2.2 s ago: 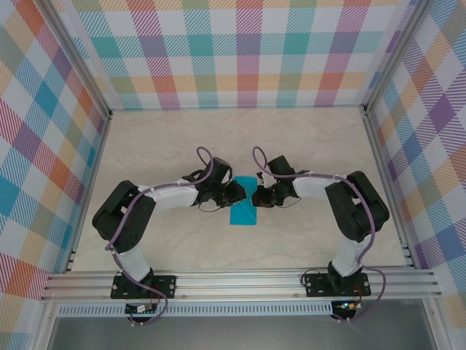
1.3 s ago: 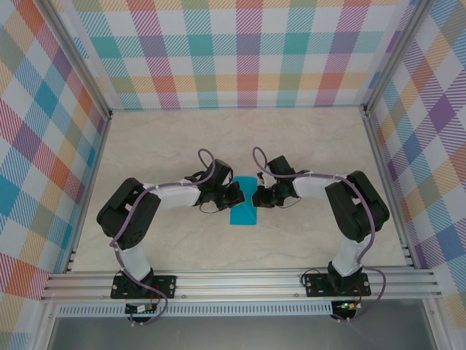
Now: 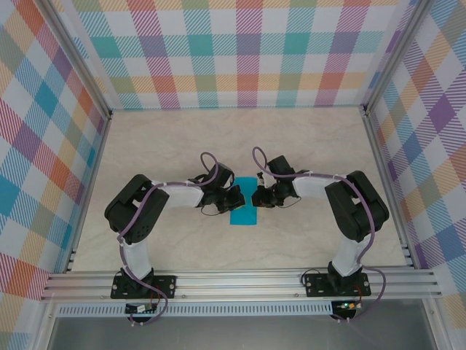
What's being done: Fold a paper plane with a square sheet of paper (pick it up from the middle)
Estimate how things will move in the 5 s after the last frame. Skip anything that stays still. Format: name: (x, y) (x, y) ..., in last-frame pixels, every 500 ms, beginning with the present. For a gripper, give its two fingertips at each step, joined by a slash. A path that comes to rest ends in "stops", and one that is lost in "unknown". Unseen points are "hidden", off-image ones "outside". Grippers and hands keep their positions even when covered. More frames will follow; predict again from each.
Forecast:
robot's right gripper: (253, 204)/(255, 204) (252, 197)/(255, 198) (246, 214)/(247, 214) (246, 215)/(247, 215) (250, 217)/(252, 218) (245, 217)/(248, 217) (249, 221)/(252, 222) (254, 225)/(257, 226) (247, 215)/(250, 216) (252, 222)/(255, 223) (251, 218)/(253, 219)

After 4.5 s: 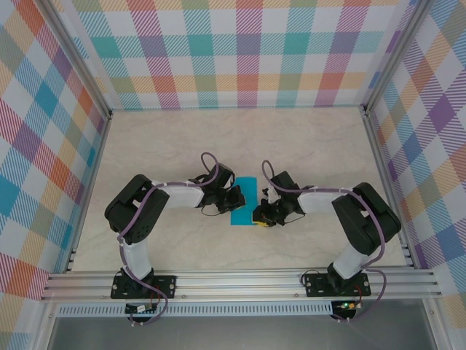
robot's left gripper: (244, 205)/(244, 205) (244, 205)/(244, 205) (244, 205)/(244, 205) (247, 200)/(247, 200) (244, 207)/(244, 207) (243, 205)/(243, 205) (239, 202)/(239, 202) (232, 197)/(232, 197) (230, 191)/(230, 190) (239, 201)/(239, 201) (238, 203)/(238, 203)
robot's right gripper: (252, 222)/(255, 223) (252, 218)/(254, 219) (250, 218)/(251, 219) (250, 218)/(251, 219) (250, 218)/(251, 219) (250, 218)/(251, 219) (250, 218)/(251, 219) (250, 218)/(251, 218) (250, 218)/(251, 218) (250, 218)/(251, 218) (246, 212)/(247, 213)

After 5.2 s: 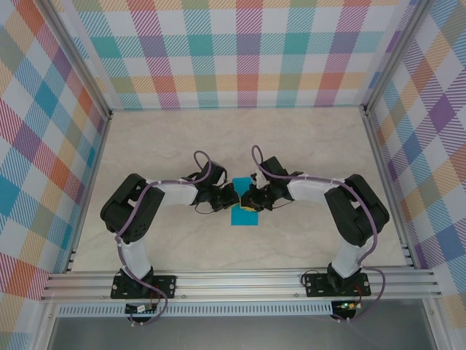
blue folded paper: (245, 201) (245, 201) (244, 201) (244, 201) (244, 201) (243, 200) (258, 192) (267, 191) (263, 197) (259, 204) (259, 204)
robot's left gripper: (239, 203)/(239, 203) (238, 203)/(238, 203) (238, 202)/(238, 202) (237, 202)/(237, 202) (237, 202)/(237, 202) (235, 197)/(238, 195) (222, 195)/(226, 193) (209, 197)/(213, 195) (190, 199)/(196, 195) (203, 199)/(208, 197) (224, 193)/(229, 191)
robot's right gripper: (241, 207)/(242, 208) (245, 216)/(247, 217) (252, 223)/(255, 224) (256, 214)/(263, 216) (250, 211)/(256, 214) (251, 211)/(252, 212) (258, 204)/(259, 204) (285, 197)/(286, 197) (254, 213)/(260, 212) (258, 206)/(263, 207) (253, 218)/(255, 220)

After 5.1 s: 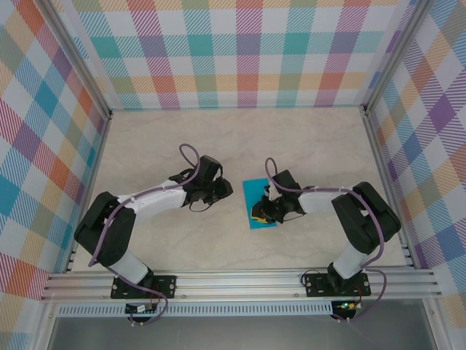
robot's left gripper: (226, 194)/(230, 191) (240, 188)/(243, 186) (250, 193)/(252, 192) (249, 195)/(250, 194) (248, 195)/(250, 195) (248, 195)/(250, 195) (249, 195)/(251, 195) (243, 194)/(250, 192) (253, 215)/(266, 220) (261, 221)/(273, 231) (260, 218)/(268, 226)
robot's right gripper: (251, 217)/(254, 219) (253, 210)/(258, 213) (268, 208)/(274, 212) (267, 212)/(275, 216) (266, 212)/(273, 217) (266, 208)/(272, 212) (264, 205)/(267, 207) stops

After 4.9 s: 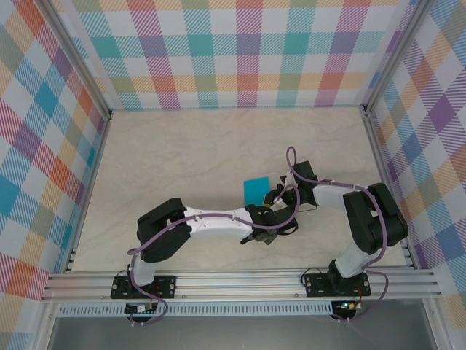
robot's left gripper: (259, 219)/(269, 228) (262, 219)/(263, 220) (260, 216)/(260, 216) (253, 211)/(253, 211) stops
robot's right gripper: (263, 204)/(266, 206) (265, 205)/(267, 207) (266, 202)/(271, 206) (267, 196)/(279, 204) (269, 203)/(283, 211) (266, 209)/(271, 212) (264, 213)/(269, 216) (263, 214)/(268, 216) (263, 213)/(267, 216) (258, 213)/(260, 215) (253, 217)/(254, 218)

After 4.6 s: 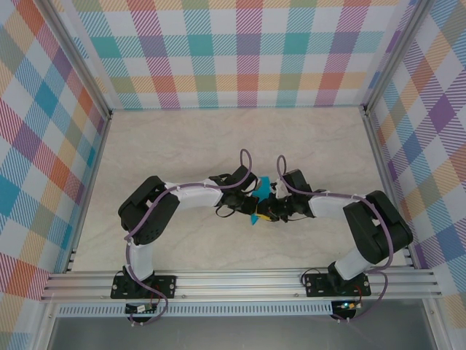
robot's right gripper: (255, 214)/(257, 215) (254, 218)/(255, 219) (253, 217)/(253, 217) (252, 219)/(253, 220) (252, 220)/(253, 220) (252, 223)/(253, 224) (261, 213)/(261, 213) (260, 204)/(261, 205) (262, 209)/(263, 209) (264, 203)/(265, 203) (266, 204)/(266, 204)

